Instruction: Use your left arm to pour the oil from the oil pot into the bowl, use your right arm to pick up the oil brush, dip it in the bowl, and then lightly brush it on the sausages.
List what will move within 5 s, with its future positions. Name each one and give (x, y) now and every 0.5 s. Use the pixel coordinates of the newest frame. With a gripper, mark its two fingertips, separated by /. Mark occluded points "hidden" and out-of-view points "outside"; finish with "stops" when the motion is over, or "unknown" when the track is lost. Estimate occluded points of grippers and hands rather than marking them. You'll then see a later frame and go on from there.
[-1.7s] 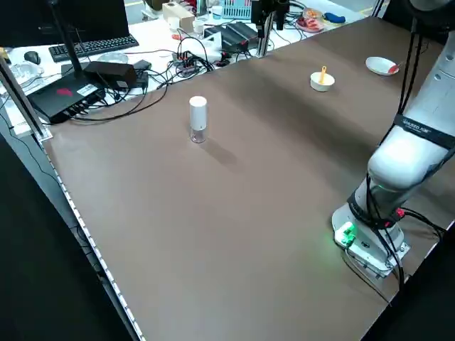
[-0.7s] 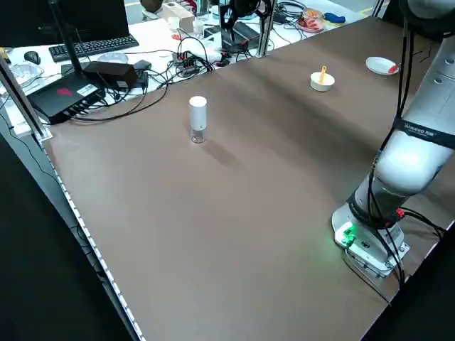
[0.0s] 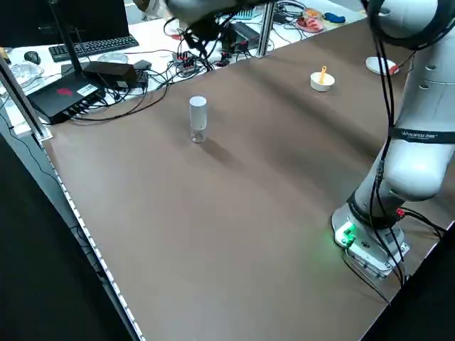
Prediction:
white and clear oil bottle: (198, 119) (198, 119) (198, 119) (198, 119) (198, 119) (198, 119) (198, 117) (199, 113) (201, 106) (216, 83) (243, 67)
robot's left gripper: (234, 49)/(208, 52) (211, 74)/(189, 71) (202, 100)/(181, 93) (201, 110)/(180, 102) (205, 118)/(185, 110) (211, 110)/(191, 103) (213, 118)/(193, 112) (208, 113)/(195, 110) (211, 106)/(200, 104) (231, 80)/(221, 78) (248, 66)/(238, 64)

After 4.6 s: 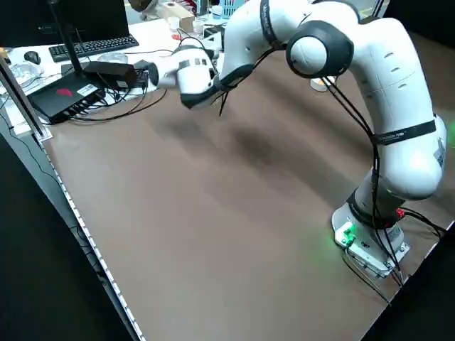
white and clear oil bottle: (219, 78) (248, 64) (278, 50) (290, 57) (302, 64) (310, 69) (309, 68) (292, 67) (275, 66) (258, 65) (247, 76)
robot's left gripper: (235, 78)/(225, 76) (254, 62)/(243, 61) (283, 54)/(272, 54) (306, 62)/(295, 62) (307, 74)/(297, 71) (310, 84)/(301, 80) (307, 80)/(298, 76) (296, 68)/(286, 66) (281, 71)/(272, 69) (265, 70)/(255, 69) (253, 76)/(244, 74)

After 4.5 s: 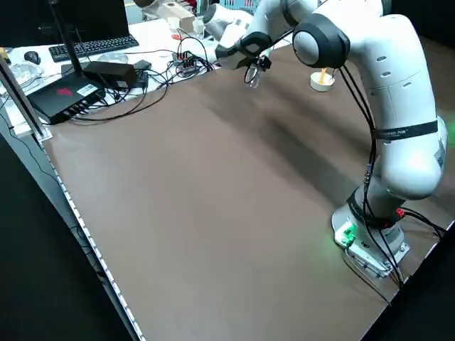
white and clear oil bottle: (259, 65) (248, 75) (237, 86) (227, 96) hidden hidden hidden hidden hidden hidden hidden
robot's left gripper: (266, 69)/(256, 69) (255, 75)/(246, 74) (239, 86)/(230, 83) (239, 97)/(230, 93) (236, 96)/(227, 91) (223, 104)/(213, 98) (216, 103)/(206, 97) (216, 105)/(206, 98) (217, 107)/(205, 100) (218, 110)/(200, 98) (210, 114)/(192, 101)
robot's right gripper: outside outside outside outside (384, 15)/(382, 15) (351, 40)/(347, 38) (331, 56)/(330, 55) (326, 66)/(326, 65) (325, 70)/(325, 69) stops

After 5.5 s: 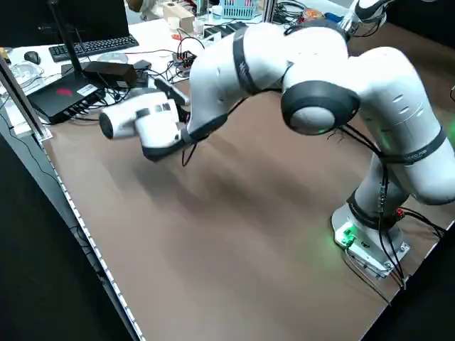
orange oil brush: hidden hidden hidden (386, 49) (389, 56) (390, 57) (390, 55) (389, 56) (387, 58) (384, 61) (381, 64)
robot's left gripper: (203, 114)/(185, 100) (228, 71)/(213, 58) (249, 61)/(233, 53) (267, 55)/(245, 54) (275, 57)/(252, 60) (286, 61)/(267, 64) (290, 64)/(272, 66) (285, 63)/(267, 65) (274, 57)/(257, 60) (264, 40)/(248, 43) (269, 41)/(252, 44)
robot's right gripper: (324, 69)/(323, 68) (333, 47)/(333, 46) (362, 28)/(362, 28) (382, 37)/(382, 37) (389, 43)/(389, 43) (388, 51)/(388, 51) (389, 46)/(389, 46) (388, 40)/(388, 41) (383, 45)/(383, 45) (384, 51)/(384, 51) (381, 56)/(381, 56)

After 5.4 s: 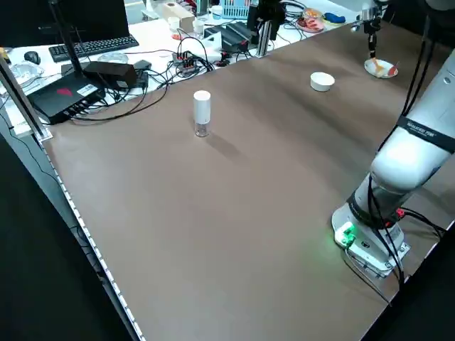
orange oil brush: (378, 66) (364, 62) (350, 58) (340, 61) (332, 68) (328, 73) (326, 75) stops
robot's left gripper: (272, 40)/(255, 44) (277, 33)/(260, 37) (275, 27)/(258, 33) (274, 13)/(258, 20) (287, 5)/(270, 11) (291, 8)/(273, 13) (290, 10)/(273, 15) stops
robot's right gripper: (374, 56)/(374, 56) (368, 52)/(368, 52) (355, 49)/(355, 49) (337, 55)/(337, 55) (335, 62)/(335, 61) (333, 62)/(332, 61) (332, 66)/(331, 66) (332, 66)/(331, 66) (335, 68)/(329, 62) (339, 65)/(330, 56) (367, 37)/(360, 32)

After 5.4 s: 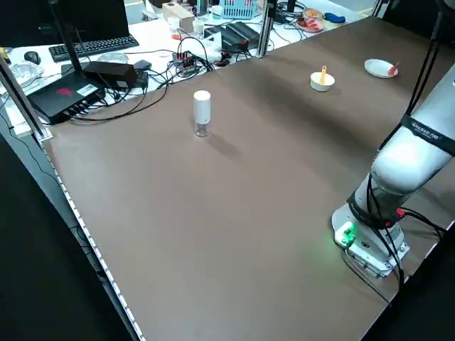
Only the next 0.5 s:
robot's right gripper: (394, 8)/(387, 3) outside

